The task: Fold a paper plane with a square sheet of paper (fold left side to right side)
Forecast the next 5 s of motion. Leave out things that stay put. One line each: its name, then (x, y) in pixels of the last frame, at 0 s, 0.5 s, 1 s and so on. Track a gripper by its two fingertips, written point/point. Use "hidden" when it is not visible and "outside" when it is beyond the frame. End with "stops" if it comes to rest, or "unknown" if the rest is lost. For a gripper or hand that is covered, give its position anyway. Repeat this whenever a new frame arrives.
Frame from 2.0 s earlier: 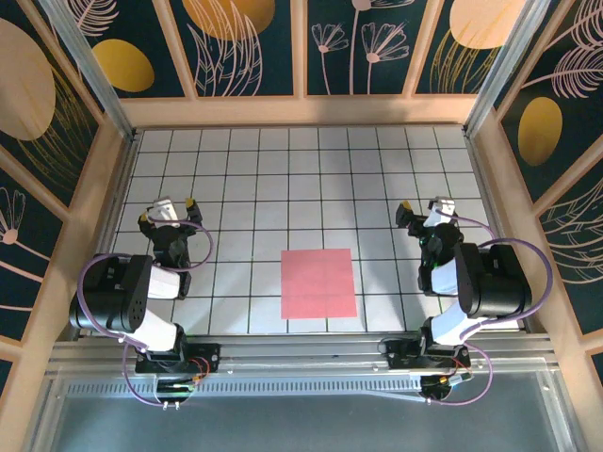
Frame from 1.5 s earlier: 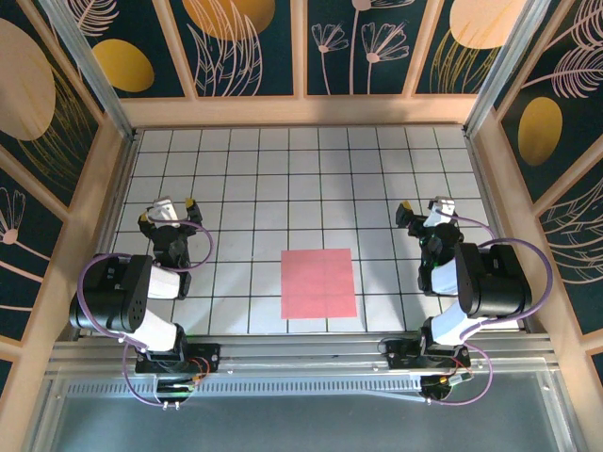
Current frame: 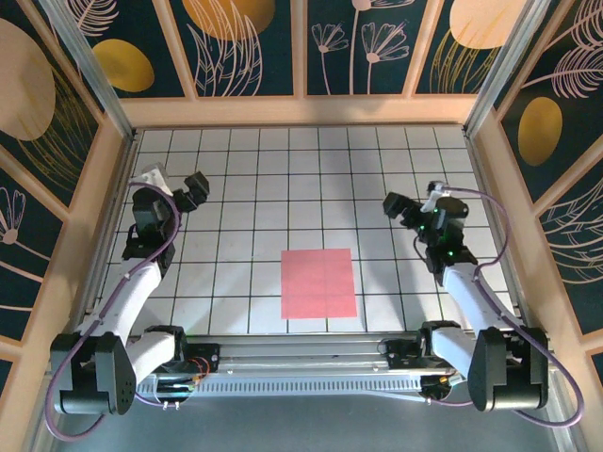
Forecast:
pink paper sheet: (318, 283) (318, 283) (312, 268) (307, 252) (303, 243) (303, 243) (303, 243) (301, 243) (298, 244) (302, 239) (308, 216)
robot's left gripper: (168, 187)/(197, 174) (222, 231)/(241, 218) (222, 235)/(242, 220) (221, 238)/(241, 224) (242, 243)/(250, 237) (275, 249)/(279, 247) (281, 259)/(283, 258) (281, 261)/(281, 261) (280, 259)/(280, 259) (256, 234)/(264, 230) (239, 210)/(248, 208)
robot's right gripper: (390, 195)/(415, 205) (315, 250)/(339, 253) (292, 262)/(315, 265) (284, 234)/(306, 237) (286, 223)/(311, 223) (306, 214)/(335, 211) (303, 226)/(332, 220) (298, 234)/(325, 227) (298, 241)/(314, 236) (303, 242)/(311, 241) (309, 208)/(313, 208)

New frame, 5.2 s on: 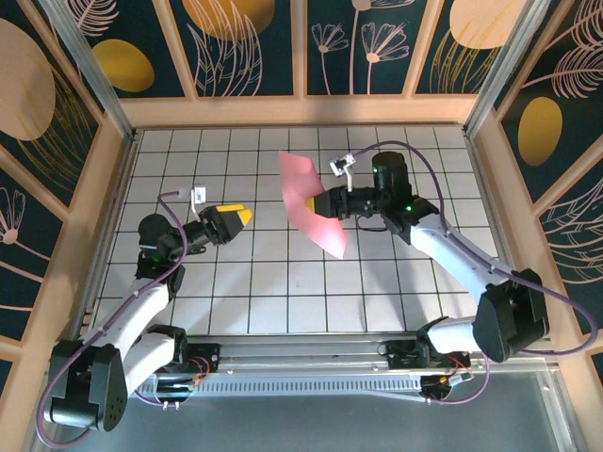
pink paper sheet: (310, 204) (282, 213) (284, 212) (290, 233) (285, 244) (284, 246) (286, 245) (290, 244) (295, 245) stops
robot's left gripper: (243, 207)/(249, 212) (263, 204)/(265, 219) (268, 211)/(268, 211) (271, 234)/(271, 234) (267, 244)/(267, 244) (266, 246)/(266, 246) (263, 240)/(271, 236) (275, 235)/(286, 230) (288, 241)/(294, 238) stops
robot's right gripper: (305, 205)/(308, 204) (284, 214)/(285, 211) (290, 208)/(296, 203) (327, 201)/(346, 203) (329, 221)/(336, 223) (315, 240)/(316, 241) (316, 243)/(316, 243) (313, 242)/(314, 242) (312, 245)/(313, 245) (321, 230)/(331, 234) (303, 234)/(314, 239)

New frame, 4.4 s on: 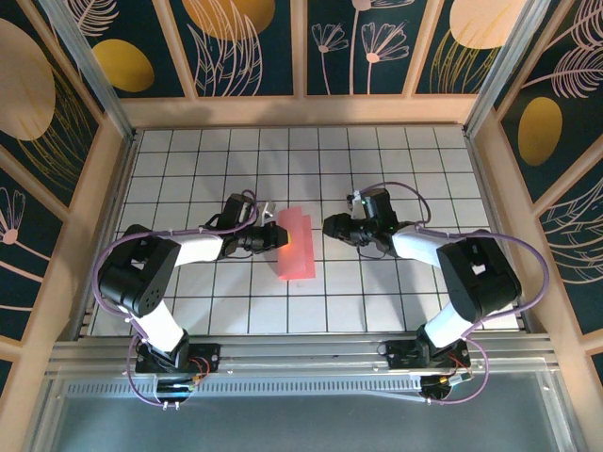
robot's left gripper: (289, 240)/(290, 240) (289, 240)/(290, 240) (290, 241)/(290, 241) (274, 229)/(287, 226) (267, 240)/(285, 236) (276, 248)/(291, 245) (276, 249)/(289, 246) (276, 249)/(292, 247) stops
robot's right gripper: (322, 229)/(331, 233) (306, 234)/(317, 239) (295, 234)/(300, 236) (303, 240)/(303, 240) (304, 241)/(304, 241) (303, 241)/(303, 241) (308, 232)/(318, 234) (335, 227)/(349, 230) stops

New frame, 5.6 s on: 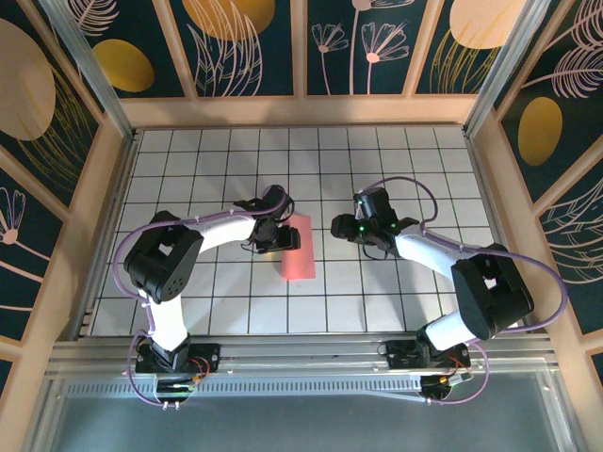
robot's left gripper: (276, 250)/(294, 248) (276, 250)/(294, 248) (276, 250)/(294, 248) (275, 248)/(296, 246) (284, 223)/(300, 221) (294, 251)/(295, 251) (289, 251)/(289, 251) (269, 248)/(269, 248) (289, 247)/(290, 247) (289, 254)/(289, 254) (289, 254)/(290, 254)
robot's right gripper: (335, 228)/(349, 231) (325, 234)/(329, 235) (307, 248)/(308, 248) (308, 250)/(308, 250) (308, 250)/(308, 250) (308, 250)/(308, 250) (308, 250)/(308, 250) (308, 250)/(308, 250) (308, 250)/(308, 250) (308, 249)/(308, 249) (308, 245)/(309, 245)

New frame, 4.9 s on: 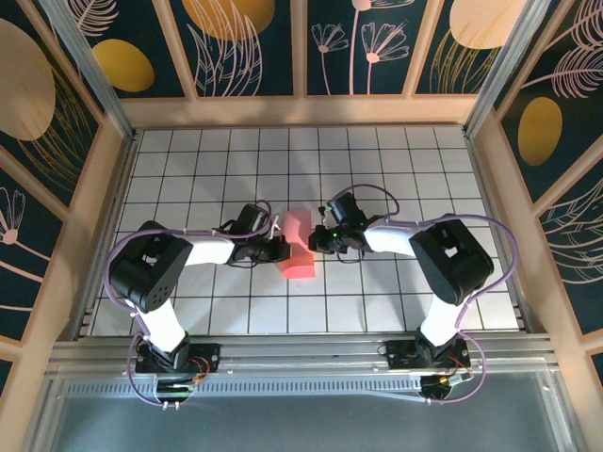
robot's left gripper: (289, 254)/(289, 254) (290, 254)/(290, 254) (290, 254)/(290, 254) (287, 262)/(287, 262) (286, 275)/(286, 275) (284, 269)/(284, 269) (290, 253)/(290, 253) (290, 258)/(290, 258) (291, 257)/(291, 257) (291, 257)/(291, 257) (293, 251)/(293, 251)
robot's right gripper: (310, 247)/(310, 247) (295, 234)/(295, 234) (294, 238)/(294, 238) (295, 237)/(295, 237) (296, 237)/(296, 237) (297, 236)/(297, 236) (297, 236)/(297, 236) (297, 236)/(297, 236) (300, 226)/(304, 227) (299, 255)/(299, 255) (303, 264)/(303, 264)

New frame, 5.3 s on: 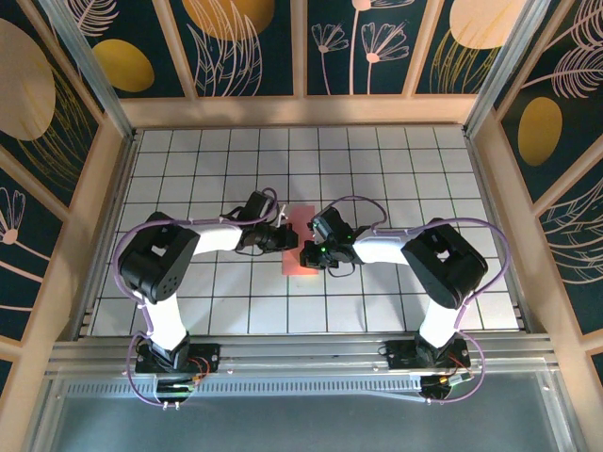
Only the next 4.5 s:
robot's left gripper: (297, 244)/(297, 244) (295, 244)/(295, 244) (289, 229)/(289, 229) (289, 219)/(289, 219) (292, 212)/(292, 212) (291, 203)/(291, 203) (270, 197)/(270, 197) (296, 235)/(297, 235) (294, 236)/(295, 236) (291, 240)/(291, 240)
robot's right gripper: (303, 263)/(303, 263) (304, 264)/(304, 264) (304, 262)/(304, 262) (304, 259)/(305, 259) (305, 257)/(305, 257) (305, 256)/(305, 256) (305, 256)/(305, 256) (305, 256)/(305, 256) (306, 257)/(306, 257) (313, 242)/(324, 244)

